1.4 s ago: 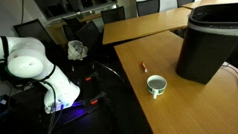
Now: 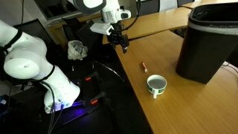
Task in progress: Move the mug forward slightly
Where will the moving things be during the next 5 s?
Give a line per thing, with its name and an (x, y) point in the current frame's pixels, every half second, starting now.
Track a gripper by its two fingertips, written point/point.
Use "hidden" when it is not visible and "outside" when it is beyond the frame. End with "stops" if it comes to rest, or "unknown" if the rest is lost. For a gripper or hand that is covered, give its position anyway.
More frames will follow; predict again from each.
white and green mug: (157, 86) (157, 86) (157, 86) (157, 86) (157, 86) (160, 87) (160, 86) (159, 75) (162, 72) (163, 71) (164, 71)
gripper: (126, 53)/(116, 49) (133, 58)/(122, 55) (135, 70)/(123, 67) (149, 82)/(136, 78) (154, 87)/(145, 85) (152, 86)/(150, 85) (151, 84)/(150, 84) (151, 73)/(150, 73) (154, 72)/(153, 72) (157, 71)/(154, 70) (159, 64)/(149, 64)

